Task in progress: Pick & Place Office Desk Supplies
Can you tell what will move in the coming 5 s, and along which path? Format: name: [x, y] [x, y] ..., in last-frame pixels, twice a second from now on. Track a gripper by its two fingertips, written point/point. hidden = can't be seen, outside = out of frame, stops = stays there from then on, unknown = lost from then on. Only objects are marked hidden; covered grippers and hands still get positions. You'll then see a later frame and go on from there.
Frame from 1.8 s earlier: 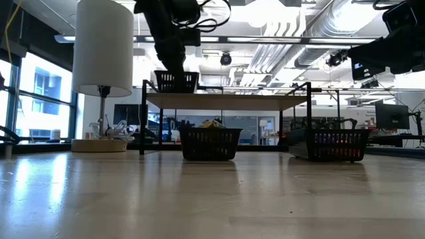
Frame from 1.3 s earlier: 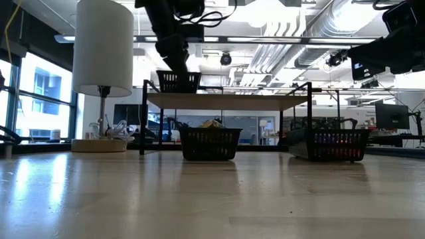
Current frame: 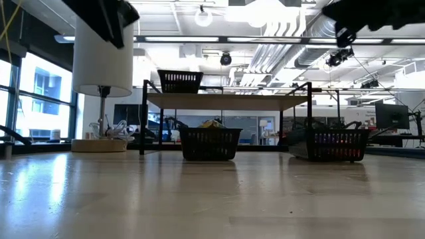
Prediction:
black basket with colorful items: [327, 145] [327, 145] [327, 145] [327, 145] [327, 144] [326, 144] [295, 93] [269, 56] [274, 78] [276, 85] [275, 87]
robot's left gripper: [121, 45]/[111, 39] [131, 56]/[118, 48] [126, 75]/[112, 70] [128, 94]/[113, 91] [131, 91]/[116, 88] [131, 91]/[116, 88] [129, 92]/[115, 89] [126, 92]/[112, 88] [104, 86]/[83, 81] [99, 87]/[76, 83] [103, 88]/[82, 84]
robot's right gripper: [324, 8]/[324, 8] [290, 55]/[290, 55] [286, 82]/[283, 85] [323, 123]/[314, 119] [329, 154]/[319, 144] [332, 162]/[331, 160] [300, 96]/[300, 96] [268, 63]/[268, 63] [272, 83]/[272, 83] [273, 92]/[273, 92] [273, 92]/[273, 91]

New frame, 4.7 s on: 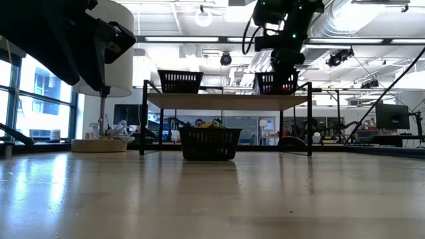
black basket with yellow items: [210, 143] [210, 143] [210, 143] [210, 143] [210, 143] [210, 143] [210, 143] [215, 143] [214, 90] [214, 36] [227, 16]
robot's left gripper: [99, 88]/[76, 83] [106, 88]/[86, 83] [123, 95]/[109, 91] [110, 105]/[97, 101] [72, 116]/[54, 111] [44, 116]/[17, 111] [26, 114]/outside [30, 113]/outside [72, 109]/[51, 108] [61, 113]/[39, 108] [53, 110]/[29, 105]
robot's right gripper: [273, 92]/[273, 92] [273, 89]/[273, 87] [276, 51]/[274, 50] [266, 42]/[259, 45] [230, 105]/[226, 104] [224, 124]/[223, 121] [232, 128]/[230, 126] [227, 154]/[225, 149] [227, 143]/[227, 143] [219, 56]/[219, 56] [232, 17]/[232, 17]

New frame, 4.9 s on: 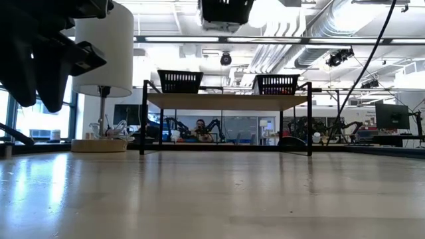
black basket with yellow items: [226, 9] [230, 55] [227, 76] [228, 86] stops
robot's left gripper: [53, 110]/[29, 105] [53, 110]/[29, 105] [54, 107]/[29, 104] [56, 106]/[32, 102] [56, 106]/[32, 101] [57, 104]/[33, 100] [102, 67]/[91, 62] [94, 19]/[89, 15] outside outside outside
robot's right gripper: [232, 15]/[232, 15] [231, 52]/[231, 52] [232, 72]/[232, 72] [235, 87]/[235, 87] [233, 87]/[234, 86] [234, 54]/[235, 53] outside/[284, 1] outside outside [369, 21]/[369, 21] [356, 55]/[356, 55]

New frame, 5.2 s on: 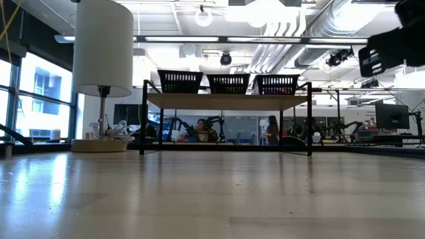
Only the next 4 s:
robot's left gripper: outside outside outside [90, 3]/[90, 3] [91, 68]/[90, 68] [87, 75]/[87, 75] [93, 65]/[93, 65] [96, 62]/[96, 62] [97, 61]/[97, 60]
robot's right gripper: [365, 45]/[365, 45] [388, 23]/[388, 23] [384, 26]/[383, 27] [366, 37]/[366, 37] stops

